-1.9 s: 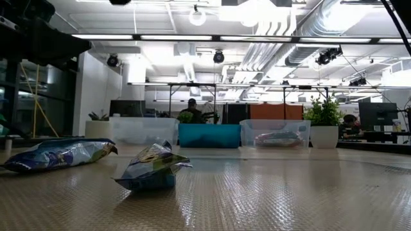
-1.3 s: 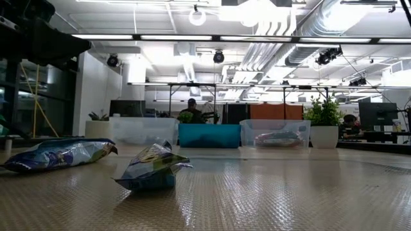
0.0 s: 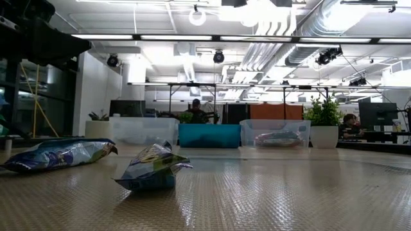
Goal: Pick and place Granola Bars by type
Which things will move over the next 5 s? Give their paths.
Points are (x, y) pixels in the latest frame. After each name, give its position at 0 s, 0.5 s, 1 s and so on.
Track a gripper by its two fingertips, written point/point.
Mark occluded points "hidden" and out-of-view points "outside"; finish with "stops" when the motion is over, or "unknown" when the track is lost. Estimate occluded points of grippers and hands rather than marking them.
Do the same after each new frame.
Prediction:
reddish wrapped granola bar: (235, 2) (246, 45) (258, 73) (270, 101) (271, 118) (272, 127) (277, 135) stops
robot's right gripper: outside (240, 33)/(244, 31) (253, 78)/(254, 77) (262, 101)/(260, 100) (264, 123)/(261, 122) (266, 123)/(263, 123) (275, 122)/(269, 122) (274, 109)/(268, 109) (271, 78)/(269, 80) (261, 29)/(261, 29) outside

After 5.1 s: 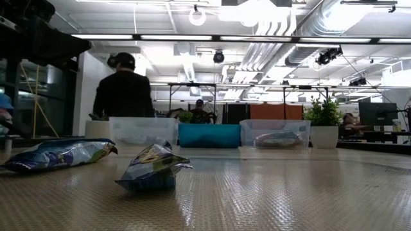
robot's left gripper: (89, 48)/(89, 47) (91, 46)/(91, 46) (91, 45)/(91, 45) (92, 46)/(92, 46) (92, 46)/(92, 46) (92, 46)/(92, 46) (92, 46)/(92, 46) (92, 46)/(92, 46) (95, 46)/(95, 46) (96, 28)/(96, 28) outside
robot's right gripper: outside outside outside outside outside (322, 17)/(322, 17) (319, 43)/(319, 43) (321, 54)/(321, 54) (320, 59)/(320, 59) stops

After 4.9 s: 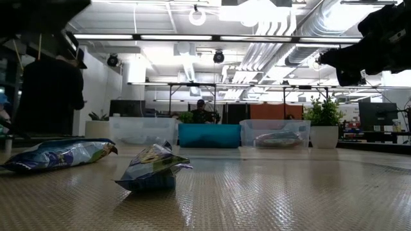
robot's left gripper: (91, 4)/(91, 4) outside outside (77, 59)/(77, 59) (81, 48)/(81, 48) (53, 57)/(53, 57) (49, 79)/(79, 74) (74, 106)/(103, 106) (50, 144)/(83, 146) (38, 167)/(73, 168) (42, 168)/(63, 169)

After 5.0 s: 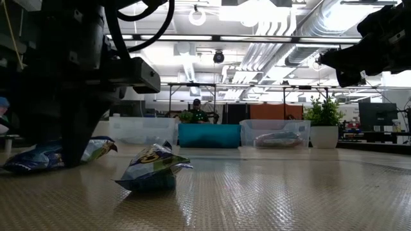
blue wrapped granola bar: (60, 154) (86, 114) (128, 56) (141, 60) (143, 85) (140, 118) (142, 127) (142, 138) stops
blue wrapped granola bar: (153, 168) (165, 169) stops
robot's left gripper: (42, 168)/(63, 169) (81, 127)/(94, 125) (134, 57)/(140, 53) (142, 57)/(145, 55) (142, 86)/(141, 87) (138, 121)/(136, 122) (138, 130)/(136, 131) (140, 130)/(138, 131) (146, 116)/(146, 117) (154, 95)/(162, 90) (149, 82)/(162, 79)

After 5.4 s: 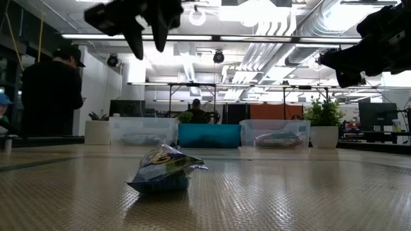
blue wrapped granola bar: (165, 169) (165, 169) (165, 169) (165, 169) (165, 169) (165, 169) (165, 169) (165, 169) (165, 169) (167, 170) (205, 108)
robot's left gripper: (138, 61)/(155, 54) (108, 26)/(133, 14) (124, 16)/(153, 1) (156, 82)/(194, 67) (144, 116)/(181, 106) (130, 141)/(191, 130) (129, 146)/(185, 139) (131, 156)/(187, 151) (133, 173)/(192, 167) (141, 173)/(168, 172) (172, 131)/(190, 129)

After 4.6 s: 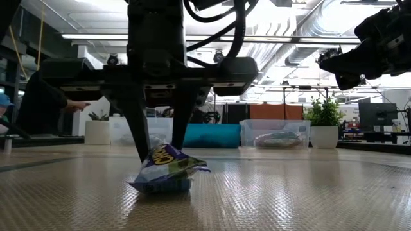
blue wrapped granola bar: (167, 170) (215, 92) hidden hidden (205, 21) (170, 49) (155, 77) (156, 97) (146, 115) (146, 126) (145, 134)
robot's left gripper: (144, 173)/(167, 171) (184, 114)/(201, 111) (256, 21)/(268, 14) outside (215, 12)/(219, 9) (171, 48)/(173, 48) (155, 77)/(156, 77) (163, 95)/(162, 95) (149, 115)/(147, 114) (145, 128)/(143, 128) (152, 130)/(149, 130)

